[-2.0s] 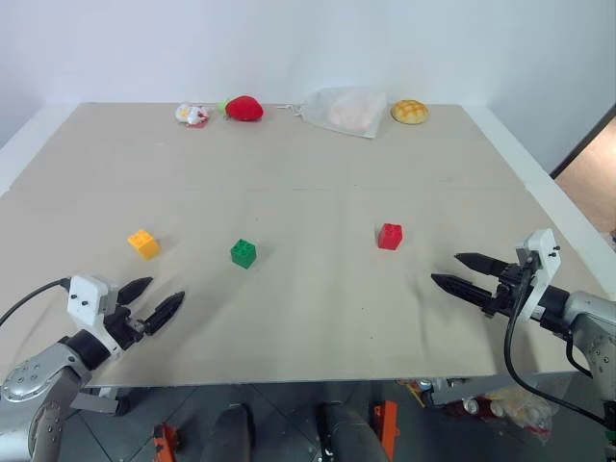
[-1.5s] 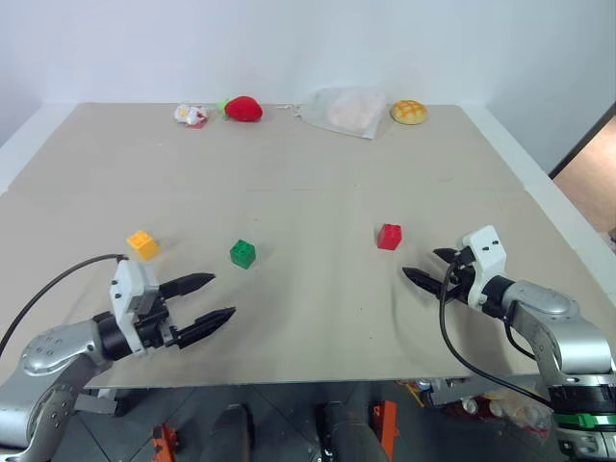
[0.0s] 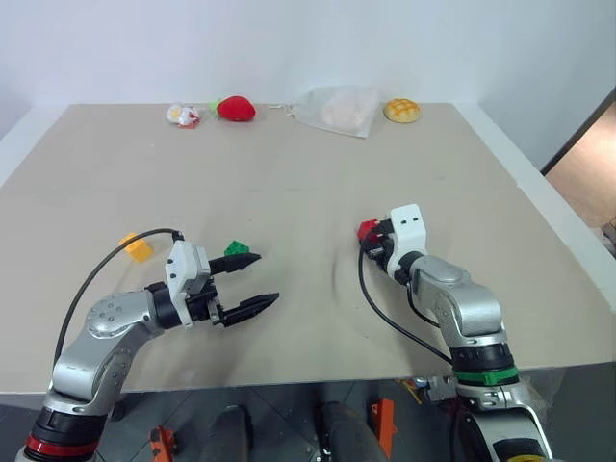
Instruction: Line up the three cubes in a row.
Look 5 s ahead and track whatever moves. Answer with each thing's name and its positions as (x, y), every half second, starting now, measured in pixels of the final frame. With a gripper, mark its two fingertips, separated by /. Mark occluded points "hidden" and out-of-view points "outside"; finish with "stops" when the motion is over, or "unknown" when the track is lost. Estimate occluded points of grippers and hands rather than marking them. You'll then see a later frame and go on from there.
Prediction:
red cube: (369, 233) (366, 257) (358, 270) (341, 277) (346, 279) stops
green cube: (237, 255) (239, 255) (231, 257) (228, 258) (233, 257) (234, 256) (239, 253) (239, 253) (236, 248) (258, 256) (285, 265)
yellow cube: (137, 247) (138, 247) (129, 251) (125, 253) (131, 250) (132, 250) stops
left gripper: (262, 256)/(280, 294) (244, 264)/(261, 305) (230, 274)/(245, 314) (217, 280)/(232, 319) (204, 281)/(222, 313) (202, 267)/(224, 290) (218, 247)/(244, 266) (230, 243)/(255, 261) (230, 243)/(252, 252) (254, 252)/(273, 264) (285, 259)/(297, 278)
right gripper: (375, 228)/(361, 242) (371, 255)/(358, 271) (363, 264)/(354, 285) (345, 268)/(339, 292) (367, 249)/(371, 286) (369, 233)/(378, 279) (325, 231)/(329, 280) (316, 225)/(316, 271) (312, 222)/(310, 267) (331, 220)/(326, 263) (362, 216)/(354, 256)

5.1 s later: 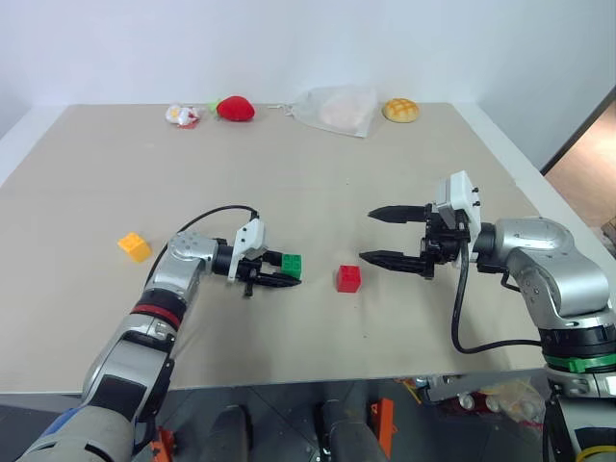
red cube: (348, 279) (344, 278) (339, 279) (335, 279) (333, 278) (335, 280) (334, 281) (334, 281) (335, 281) (341, 281) (345, 281)
green cube: (291, 267) (290, 273) (284, 276) (279, 279) (278, 279) (279, 280) (277, 281) (277, 281) (279, 281) (284, 281) (288, 280)
yellow cube: (135, 247) (129, 250) (123, 252) (118, 254) (118, 255) (117, 255) (114, 257) (117, 255) (134, 253) (193, 263) (241, 274)
left gripper: (292, 260)/(302, 281) (268, 265)/(278, 291) (233, 266)/(244, 297) (185, 269)/(201, 302) (96, 279)/(132, 300) (70, 271)/(106, 286) (94, 259)/(126, 272) (105, 250)/(138, 262) (128, 252)/(154, 257) (191, 258)/(209, 272) (242, 265)/(253, 286)
right gripper: (368, 215)/(359, 255) (365, 209)/(356, 250) (358, 204)/(350, 245) (346, 200)/(339, 242) (310, 203)/(306, 246) (293, 201)/(284, 244) (293, 204)/(281, 249) (293, 205)/(281, 250) (295, 205)/(284, 250) (332, 221)/(321, 263) (365, 236)/(356, 276)

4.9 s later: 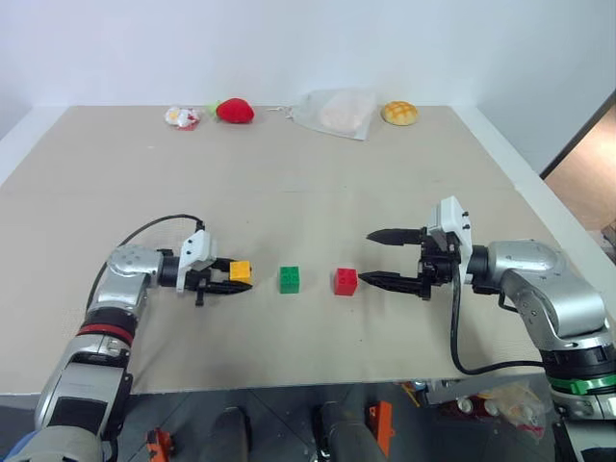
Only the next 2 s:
yellow cube: (241, 273) (241, 275) (239, 284) (224, 281) (221, 284)
left gripper: (242, 265)/(253, 286) (242, 267)/(254, 288) (240, 275)/(252, 298) (225, 273)/(238, 295) (220, 269)/(223, 307)

